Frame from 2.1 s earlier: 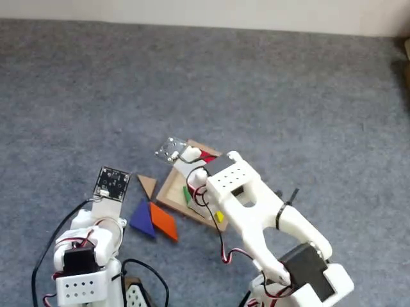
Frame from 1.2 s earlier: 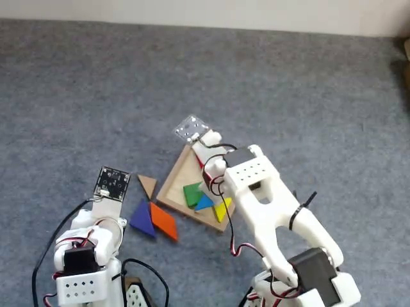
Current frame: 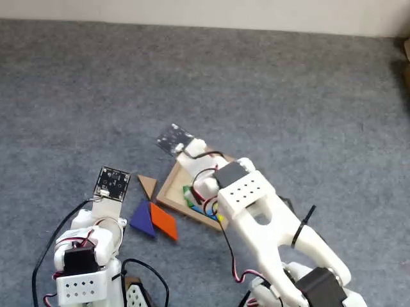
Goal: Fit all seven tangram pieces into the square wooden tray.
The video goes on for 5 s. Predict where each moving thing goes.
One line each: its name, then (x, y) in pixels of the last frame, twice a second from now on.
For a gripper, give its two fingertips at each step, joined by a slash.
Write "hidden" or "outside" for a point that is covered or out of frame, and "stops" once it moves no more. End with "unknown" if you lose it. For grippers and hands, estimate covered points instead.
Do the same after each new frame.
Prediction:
left gripper: (109, 214)/(113, 216) (109, 214)/(113, 216) (109, 214)/(113, 216) (109, 214)/(113, 216) (109, 214)/(113, 216) (109, 214)/(113, 216) (109, 214)/(113, 216) (109, 214)/(113, 216) (117, 214)/(121, 216) (122, 213)/(126, 215) (105, 200)/(112, 203)
right gripper: (202, 198)/(206, 195) (201, 205)/(205, 202) (201, 197)/(205, 193) (204, 197)/(207, 194) (209, 203)/(213, 200) (223, 194)/(227, 191) (259, 200)/(263, 198) (268, 208)/(272, 206) (270, 211)/(274, 210) (278, 212)/(282, 212) (280, 212)/(284, 212)

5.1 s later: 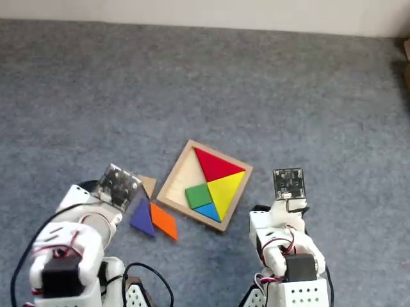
small tan triangle: (148, 184) (148, 184) (148, 184) (148, 185) (145, 187) (147, 192) (145, 194) (142, 195) (139, 196) (138, 196) (142, 193)
left gripper: (101, 197)/(109, 200) (111, 192)/(129, 193) (120, 187)/(149, 185) (130, 191)/(156, 192) (136, 190)/(153, 190) (135, 184)/(164, 183) (131, 186)/(161, 185) (127, 191)/(154, 191) (124, 195)/(150, 195) (128, 195)/(156, 196) (133, 191)/(158, 195)

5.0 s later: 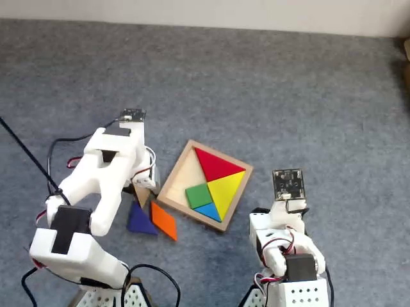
square wooden tray: (205, 185) (205, 185) (205, 185) (205, 185) (205, 185) (205, 185) (205, 186) (217, 191) (225, 195) stops
large red triangle: (216, 166) (216, 166) (216, 166) (216, 166) (216, 166) (216, 166) (216, 167) (228, 173) (236, 177) stops
large yellow triangle: (224, 191) (224, 191) (224, 191) (224, 191) (224, 191) (224, 191) (225, 192) (236, 198) (244, 203) stops
green square: (199, 196) (199, 196) (199, 196) (199, 196) (199, 196) (199, 196) (199, 196) (210, 201) (218, 205) stops
small blue triangle: (209, 211) (209, 211) (209, 211) (209, 211) (209, 211) (209, 211) (209, 211) (220, 217) (228, 221) stops
small tan triangle: (142, 193) (142, 193) (140, 178) (169, 174) (186, 173) (190, 173) (190, 173) (201, 179) (210, 183) (214, 185) (215, 186)
left gripper: (133, 191)/(158, 195) (135, 190)/(152, 191) (133, 176)/(149, 177) (162, 171)/(178, 173) (181, 170)/(208, 178) (182, 165)/(199, 171) (180, 164)/(186, 166) (194, 169)/(199, 171) (206, 175)/(212, 177) (211, 181)/(217, 184) (216, 187)/(222, 189)
right gripper: (280, 214)/(284, 214) (280, 214)/(284, 214) (280, 214)/(284, 214) (280, 214)/(284, 214) (280, 214)/(284, 214) (280, 214)/(284, 214) (280, 214)/(284, 214) (280, 214)/(284, 214) (283, 213)/(287, 213) (287, 213)/(291, 213) (290, 212)/(294, 213)

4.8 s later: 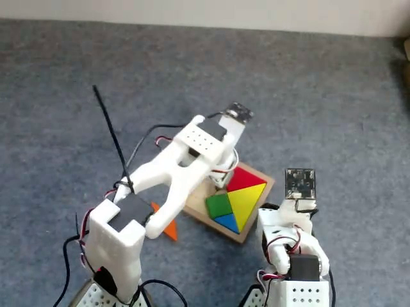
large red triangle: (236, 177) (236, 178) (236, 178) (236, 178) (236, 178) (236, 178) (236, 178) (236, 178) (235, 178) (229, 175) (227, 174)
large yellow triangle: (245, 203) (245, 204) (245, 204) (245, 204) (245, 204) (245, 204) (245, 204) (245, 204) (244, 203) (237, 200) (236, 200)
green square: (219, 206) (220, 209) (220, 209) (220, 209) (220, 209) (220, 209) (220, 209) (220, 209) (218, 208) (211, 204) (209, 203)
small tan triangle: (216, 186) (215, 186) (215, 187) (217, 187) (218, 188) (218, 188) (218, 188) (218, 188) (216, 187) (205, 185) (203, 184)
left gripper: (214, 185)/(220, 187) (219, 190)/(225, 193) (203, 179)/(209, 182) (211, 184)/(217, 187) (194, 180)/(200, 182) (151, 176)/(157, 178) (127, 194)/(133, 195) (117, 201)/(124, 202) (118, 203)/(125, 204) (117, 200)/(124, 200) (138, 210)/(166, 218)
right gripper: (290, 212)/(294, 213) (290, 212)/(294, 213) (290, 212)/(294, 213) (290, 212)/(294, 213) (291, 213)/(296, 213) (291, 214)/(296, 214) (285, 215)/(289, 215) (279, 215)/(283, 215) (270, 205)/(274, 205) (260, 183)/(265, 183) (271, 182)/(276, 182)

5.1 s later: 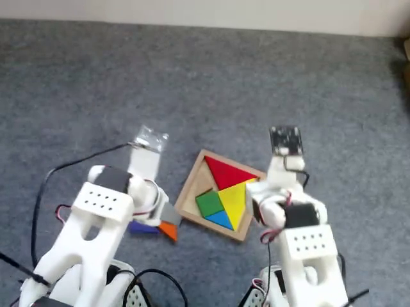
orange parallelogram: (163, 221) (163, 221) (163, 221) (163, 221) (164, 219) (161, 209) (161, 193) (171, 175) (176, 175) (171, 175) (168, 175)
purple triangle: (139, 223) (139, 223) (139, 223) (139, 223) (138, 224) (133, 230) stops
left gripper: (143, 213)/(176, 223) (143, 218)/(175, 239) (150, 213)/(170, 241) (156, 208)/(165, 243) (160, 209)/(167, 237) (158, 204)/(161, 219) (154, 187)/(165, 200) (164, 169)/(179, 178) (170, 169)/(184, 177) (164, 167)/(181, 173) (160, 164)/(181, 170)
right gripper: (275, 183)/(279, 182) (288, 207)/(292, 207) (292, 209)/(296, 210) (296, 212)/(300, 213) stops

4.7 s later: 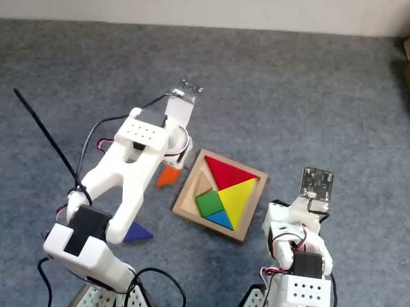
orange parallelogram: (169, 175) (168, 175) (169, 174) (169, 174) (169, 175) (168, 175) (165, 174) (163, 173) (171, 170) (193, 169) (199, 180)
left gripper: (162, 166)/(180, 171) (158, 164)/(181, 169) (158, 161)/(182, 168) (157, 160)/(182, 168) (159, 167)/(183, 177) (160, 170)/(182, 181) (158, 171)/(179, 180) (156, 171)/(176, 178) (167, 167)/(177, 170) (188, 165)/(199, 169) (195, 174)/(206, 179)

